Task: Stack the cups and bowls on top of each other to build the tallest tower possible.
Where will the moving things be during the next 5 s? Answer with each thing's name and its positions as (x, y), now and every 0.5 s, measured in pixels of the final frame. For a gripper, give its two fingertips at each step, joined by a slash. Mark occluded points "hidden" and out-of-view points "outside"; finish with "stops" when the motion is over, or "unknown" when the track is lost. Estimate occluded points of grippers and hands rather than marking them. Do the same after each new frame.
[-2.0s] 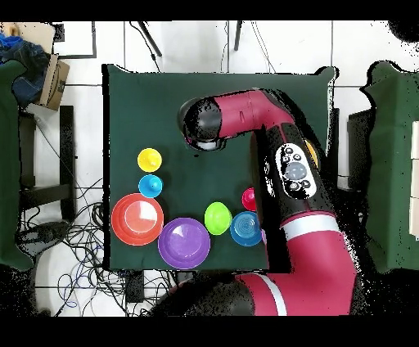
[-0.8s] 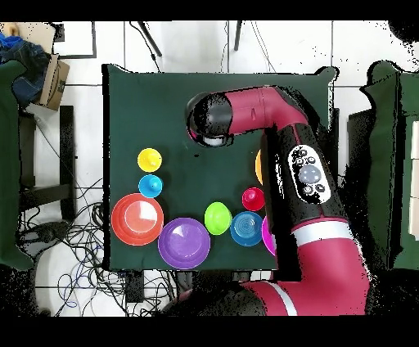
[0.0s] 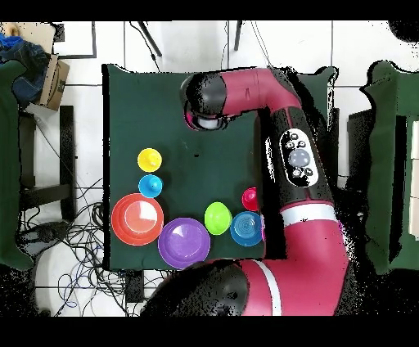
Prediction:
small pink cup: (198, 118) (193, 116) (185, 114) (174, 113) (169, 109) (170, 108) (172, 103) (171, 98) (164, 97) (161, 97) (160, 98)
gripper: (216, 111)/(216, 111) (210, 109)/(210, 109) (204, 106)/(204, 106) (191, 105)/(191, 105) (188, 101)/(188, 101) (188, 102)/(188, 102) (191, 95)/(191, 95) (189, 91)/(189, 91) (181, 90)/(181, 90) (177, 90)/(177, 90) (177, 90)/(177, 90)

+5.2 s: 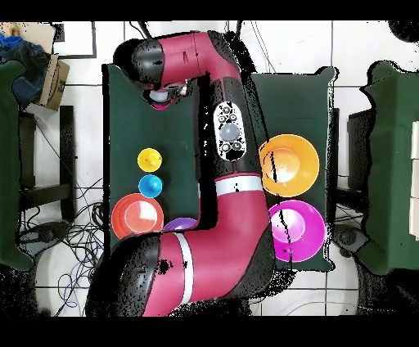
small pink cup: (160, 98) (157, 98) (154, 99) (152, 100) hidden hidden hidden hidden hidden hidden hidden
gripper: (178, 90)/(178, 90) (175, 89)/(175, 89) (171, 89)/(171, 89) (167, 91)/(167, 91) (170, 92)/(170, 92) (175, 93)/(175, 93) (177, 94)/(177, 94) (181, 94)/(181, 94) (181, 95)/(181, 95) stops

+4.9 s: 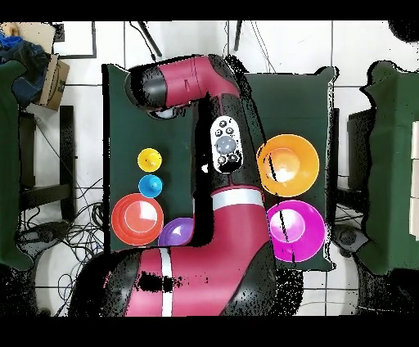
gripper: (183, 96)/(183, 96) (184, 96)/(184, 96) (182, 96)/(182, 96) (179, 97)/(179, 97) (177, 97)/(177, 97) (176, 97)/(176, 97) (176, 97)/(176, 97) (177, 99)/(177, 99) (177, 101)/(177, 101) stops

